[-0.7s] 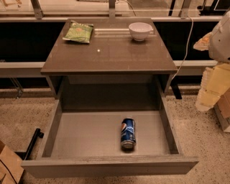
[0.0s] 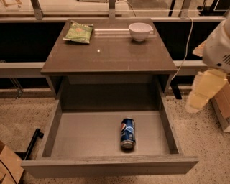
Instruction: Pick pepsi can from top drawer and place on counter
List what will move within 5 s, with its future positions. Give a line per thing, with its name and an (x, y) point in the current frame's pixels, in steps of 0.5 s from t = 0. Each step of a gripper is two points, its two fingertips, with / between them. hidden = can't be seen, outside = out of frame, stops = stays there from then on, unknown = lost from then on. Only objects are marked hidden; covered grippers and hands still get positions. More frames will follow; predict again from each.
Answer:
blue pepsi can: (128, 133) (128, 133) (128, 133) (128, 133) (128, 133) (128, 133) (128, 133) (129, 132) (132, 129) (133, 117) (138, 98)
robot gripper with yellow fingers: (191, 110)/(193, 53) (170, 114)/(181, 64) (159, 116)/(174, 71) (149, 120)/(166, 81) (133, 124)/(153, 97) (121, 133)/(147, 112) (116, 142)/(144, 123) (118, 146)/(142, 130) (126, 142)/(140, 129) (130, 130)/(142, 119) (138, 112)/(147, 100)

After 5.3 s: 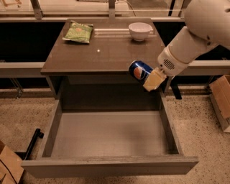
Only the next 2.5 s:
blue pepsi can: (144, 74) (139, 51) (129, 34) (126, 39) (122, 43) (120, 46)
robot gripper with yellow fingers: (147, 89)/(155, 76) (143, 65)/(150, 53) (133, 48)/(141, 37) (130, 52)/(137, 41) (126, 55)/(133, 45) (123, 58)/(131, 48)

